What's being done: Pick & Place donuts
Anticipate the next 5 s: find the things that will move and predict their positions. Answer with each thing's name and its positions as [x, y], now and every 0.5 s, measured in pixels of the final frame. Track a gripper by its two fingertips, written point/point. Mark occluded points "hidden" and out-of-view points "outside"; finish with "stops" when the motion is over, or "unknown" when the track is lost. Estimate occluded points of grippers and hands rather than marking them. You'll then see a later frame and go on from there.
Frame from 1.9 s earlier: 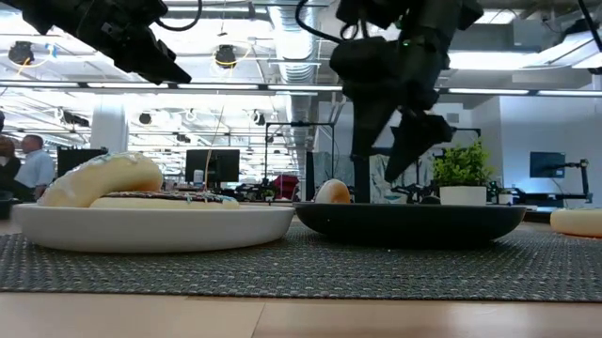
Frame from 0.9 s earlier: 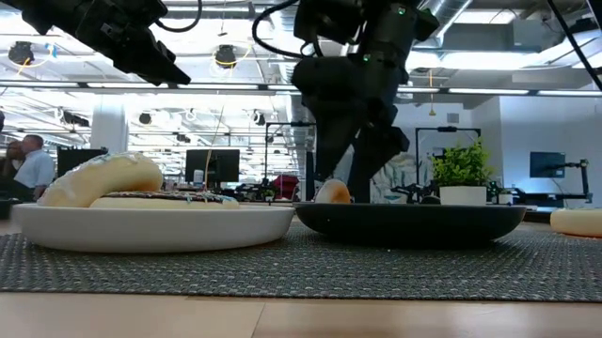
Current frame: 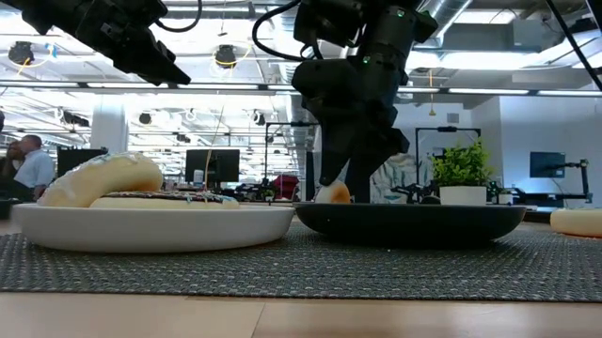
small purple-frosted donut: [333, 197] [334, 187] [335, 177] [362, 176] [398, 193] [419, 205] [426, 207] stops
robot's right gripper: [327, 186]/[346, 194] [332, 188]/[344, 193] [334, 183]/[345, 188] [372, 162]/[380, 166] [398, 183]/[401, 186] [444, 197]/[442, 205] [431, 127]/[436, 145] [476, 164]/[476, 169] [459, 129]/[460, 133] [451, 114]/[451, 115] [547, 138]/[547, 138]

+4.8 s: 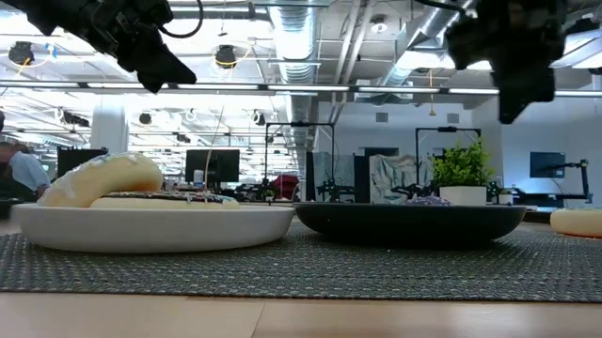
large yellow donut with sprinkles: [593, 223] [593, 223] [593, 223] [593, 223] [593, 223] [577, 222] [563, 206] [507, 154] [360, 58] [248, 100] [247, 164]
robot's left gripper: [196, 81]/[195, 79] [197, 83]/[196, 80] [197, 84]/[196, 80] [195, 87]/[195, 82] [188, 96]/[188, 92] stops
robot's right gripper: [505, 125]/[505, 125] [559, 147]/[555, 147] [583, 187]/[560, 184] [600, 208]/[571, 202] outside/[574, 212] [596, 237]/[568, 228] [573, 218]/[562, 215] [508, 162]/[506, 164] [363, 56]/[363, 62] [246, 106]/[252, 111] [254, 178]/[260, 181]

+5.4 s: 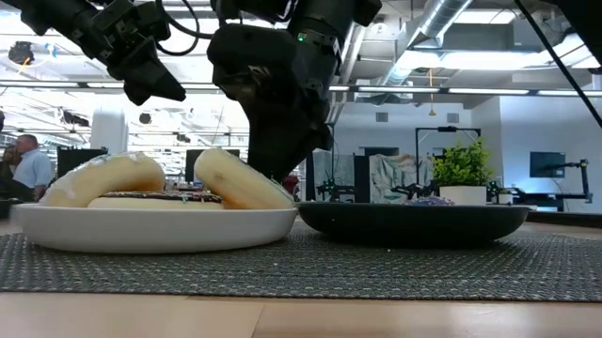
robot's left gripper: [186, 99]/[185, 95] [186, 99]/[185, 95] [186, 99]/[185, 95] [186, 99]/[185, 95] [186, 99]/[185, 95] [193, 98]/[194, 93] [174, 159]/[192, 147] [163, 189]/[179, 188] [149, 211]/[170, 212] stops
robot's right gripper: [254, 193]/[260, 195] [252, 180]/[267, 189] [250, 150]/[269, 168] [302, 73]/[303, 76] [391, 109]/[391, 109] [400, 122]/[400, 123] [373, 104]/[373, 105] [373, 103]/[373, 103] [390, 120]/[390, 120] stops

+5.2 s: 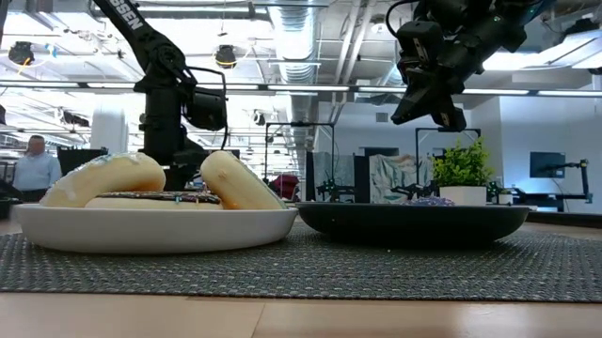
small pale drizzled donut: hidden hidden [175, 192] [234, 155] [293, 118] [336, 131] [374, 156] [385, 173] [383, 200] [383, 207] [385, 209]
robot's left gripper: [148, 212]/[168, 213] [149, 212]/[168, 213] [158, 209]/[177, 209] [214, 194]/[228, 188] [295, 123]/[300, 117] [336, 109]/[345, 97] [377, 145]/[392, 137] [375, 180]/[393, 173] [378, 209]/[401, 201] [373, 213]/[397, 206] [368, 215]/[401, 204]
robot's right gripper: [394, 122]/[394, 123] [394, 122]/[394, 123] [393, 122]/[394, 123] [393, 123]/[393, 123] [393, 123]/[393, 123] [405, 98]/[405, 98] [459, 93]/[459, 93] [472, 100]/[472, 100] stops

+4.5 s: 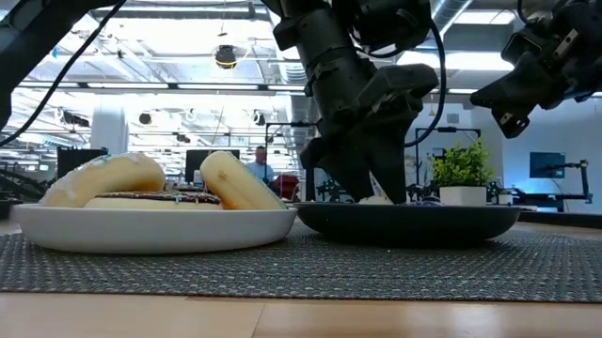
robot's left gripper: [373, 213]/[397, 206] [368, 215]/[401, 204] [368, 198]/[400, 185] [365, 179]/[394, 167] [369, 178]/[398, 166] [368, 178]/[398, 165] [368, 155]/[396, 141] [406, 89]/[407, 88] [329, 117]/[329, 117] [188, 80]/[188, 80] [122, 16]/[122, 16]
robot's right gripper: [471, 102]/[471, 102] [471, 102]/[471, 102] [469, 80]/[469, 80] [475, 93]/[475, 93] [485, 85]/[485, 85] [467, 90]/[467, 90] [462, 97]/[462, 97] stops

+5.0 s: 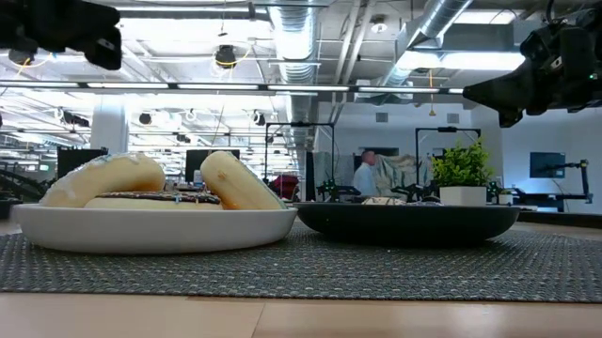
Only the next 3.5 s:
robot's left gripper: [122, 16]/[122, 16] [134, 34]/[134, 34] [145, 79]/[145, 79] stops

